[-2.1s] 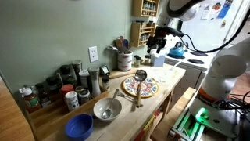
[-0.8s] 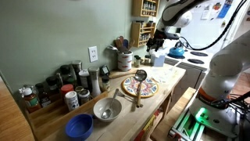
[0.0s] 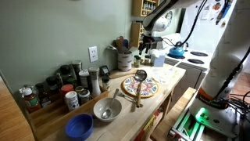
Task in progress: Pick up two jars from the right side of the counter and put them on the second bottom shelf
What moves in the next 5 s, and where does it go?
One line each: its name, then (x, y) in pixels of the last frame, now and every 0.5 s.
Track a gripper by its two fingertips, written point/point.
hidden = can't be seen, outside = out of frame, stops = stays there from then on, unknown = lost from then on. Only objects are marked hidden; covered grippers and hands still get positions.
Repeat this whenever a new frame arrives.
spice jar with green lid: (137, 62) (137, 62) (137, 62) (137, 62) (137, 62) (137, 62) (137, 62) (137, 62) (138, 62) (141, 60) (144, 56)
gripper: (146, 53)/(140, 55) (144, 55)/(138, 57) (143, 55)/(138, 57) (142, 56)/(137, 58) (141, 58)/(136, 60) (140, 59)/(136, 61) (140, 59)/(135, 62) (139, 60)/(135, 62) (139, 61)/(136, 62) (142, 59)/(139, 60) (145, 55)/(143, 56)

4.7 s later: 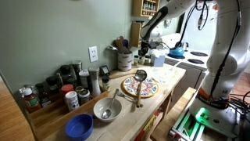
spice jar with green lid: (142, 59) (146, 55) (149, 46) (152, 37) (152, 32) (152, 27) (152, 22) (151, 22) (150, 22) (149, 23) (149, 24)
gripper: (143, 57)/(140, 59) (147, 53)/(145, 54) (151, 45)/(149, 46) (154, 36)/(151, 36) (156, 26)/(153, 26) (157, 21)/(154, 22) (157, 20)/(154, 21) (155, 18)/(152, 18) (154, 20)/(151, 20) (152, 22)/(149, 22) (151, 24)/(148, 24)

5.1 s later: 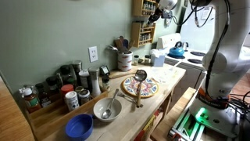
gripper: (151, 24)/(148, 24) (151, 23)/(149, 24) (151, 23)/(148, 24) (152, 24)/(148, 26) (155, 25)/(150, 26) (157, 24)/(153, 23) (157, 29)/(153, 29) (156, 40)/(151, 41) (153, 46)/(146, 48) (152, 47)/(146, 49) (151, 52)/(145, 53)

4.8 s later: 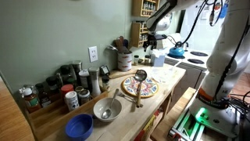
spice jar with black lid: (147, 60) (147, 60) (147, 60) (147, 60) (147, 60) (149, 56) (152, 43) (154, 33) (155, 27) (154, 23) (152, 21)
gripper: (151, 50)/(145, 52) (150, 53)/(144, 55) (150, 54)/(144, 56) (150, 55)/(144, 57) (148, 57)/(145, 58) (150, 54)/(147, 55) (154, 39)/(151, 40) (157, 29)/(154, 30) (159, 20)/(156, 20) (158, 17)/(155, 18) (156, 15)/(153, 16)

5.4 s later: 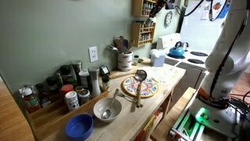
spice jar with black lid: (150, 20) (149, 22) (149, 23) (148, 24) stops
gripper: (152, 17)/(150, 17) (152, 19)/(149, 19) (150, 20)/(148, 20) (149, 21)/(147, 22) (150, 22)/(147, 23) (151, 20)/(147, 22) (152, 22)/(149, 22) (155, 24)/(152, 24) (152, 27)/(151, 27) (151, 25)/(151, 25) (150, 23)/(150, 23)

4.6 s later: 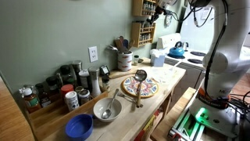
gripper: (151, 24)/(151, 24) (150, 23)/(150, 23) (150, 23)/(150, 23) (150, 25)/(150, 25) (152, 25)/(151, 25) (149, 24)/(149, 24) (146, 24)/(146, 24) (145, 24)/(145, 24) (146, 24)/(146, 24) (146, 25)/(146, 25) (152, 24)/(152, 24)

